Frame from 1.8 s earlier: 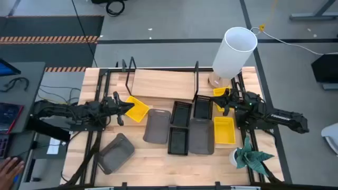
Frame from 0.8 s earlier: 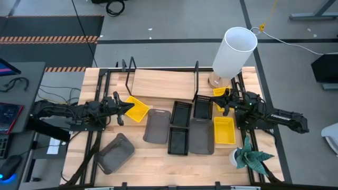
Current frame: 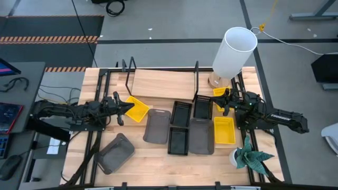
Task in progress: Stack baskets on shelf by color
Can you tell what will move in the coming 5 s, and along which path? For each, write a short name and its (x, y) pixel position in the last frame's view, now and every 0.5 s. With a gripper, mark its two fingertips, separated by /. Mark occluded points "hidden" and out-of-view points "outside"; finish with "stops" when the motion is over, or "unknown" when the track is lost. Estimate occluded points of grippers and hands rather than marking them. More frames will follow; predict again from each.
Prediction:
robot's right gripper: (210, 98)/(210, 97) (210, 98)/(210, 97) (210, 98)/(210, 97) (211, 96)/(211, 96) (213, 93)/(213, 92) (209, 97)/(209, 97) (200, 102)/(200, 102) (188, 113)/(188, 111) (179, 127)/(179, 124) (174, 145)/(174, 142) (173, 155)/(173, 149)

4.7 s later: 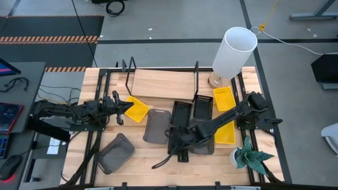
black slotted basket: (178, 141) (178, 141) (178, 141) (178, 141) (178, 138) (177, 140) (175, 142) (174, 142) (174, 139) (176, 131) (178, 124)
robot's right gripper: (173, 150)/(173, 146) (172, 156)/(171, 150) (173, 158)/(172, 150) (174, 158)/(174, 150) (175, 154)/(175, 148) (175, 157)/(175, 155) (174, 157)/(174, 156) (173, 157)/(173, 156) (173, 152)/(173, 152) (174, 143)/(174, 142) (176, 135)/(176, 134)

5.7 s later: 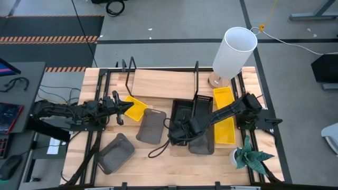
black slotted basket: (181, 115) (181, 115) (181, 115) (181, 115) (181, 115) (181, 115) (181, 115) (181, 113) (184, 111) (194, 109) (204, 108)
black slotted basket: (181, 112) (181, 113) (181, 113) (181, 114) (181, 114) (181, 115) (181, 115) (181, 113) (184, 111) (194, 109) (204, 108)
robot's right gripper: (178, 125)/(178, 125) (177, 122)/(177, 121) (177, 123)/(177, 122) (177, 126)/(178, 123) (176, 128)/(176, 123) (173, 127)/(174, 122) (175, 126)/(176, 125) (176, 125)/(176, 125) (178, 123)/(178, 123) (189, 123)/(189, 122) (199, 120)/(199, 120)

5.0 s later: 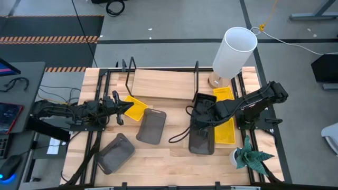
black slotted basket: (204, 108) (210, 103) (204, 102) (203, 103) (203, 107) stops
black slotted basket: (204, 108) (210, 103) (204, 103) (203, 104) (203, 107) stops
gray basket: (201, 137) (201, 137) (201, 137) (201, 137) (201, 137) (202, 141) (202, 145) stops
robot's right gripper: (199, 120)/(199, 120) (204, 115)/(204, 115) (199, 114)/(199, 114) (197, 114)/(197, 114) (199, 118)/(199, 117) (198, 122)/(198, 119) (197, 125)/(198, 119) (198, 124)/(199, 117) (199, 122)/(200, 116) (199, 119)/(199, 118) (199, 117)/(199, 117)

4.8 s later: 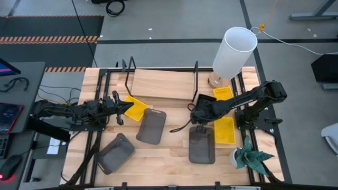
black slotted basket: (205, 107) (204, 108) (200, 112) (189, 102) (183, 91) (182, 86) stops
black slotted basket: (205, 107) (204, 108) (200, 112) (189, 102) (183, 92) (182, 86) stops
black slotted basket: (205, 108) (204, 108) (200, 112) (189, 103) (183, 92) (182, 87) stops
robot's right gripper: (199, 119)/(199, 118) (198, 119)/(198, 118) (191, 125)/(192, 124) (182, 116)/(182, 115) (178, 102)/(178, 101) (180, 95)/(180, 94) (180, 95)/(180, 93) (177, 96)/(177, 92) (169, 113)/(169, 109) (158, 133)/(158, 129) (146, 145)/(147, 141)

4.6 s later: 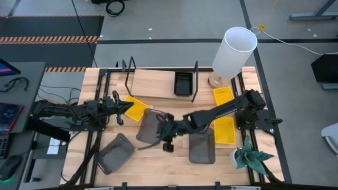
gray basket: (152, 126) (152, 126) (152, 126) (153, 124) (166, 128) (182, 135) (198, 142) (202, 144) stops
robot's right gripper: (156, 138)/(156, 134) (145, 146)/(145, 141) (146, 146)/(147, 139) (150, 141)/(150, 141) (159, 145)/(159, 145) (182, 155)/(182, 155) (198, 165)/(198, 165) (200, 164)/(200, 164) (199, 164)/(199, 162) (194, 164)/(195, 158) (154, 151)/(156, 146)

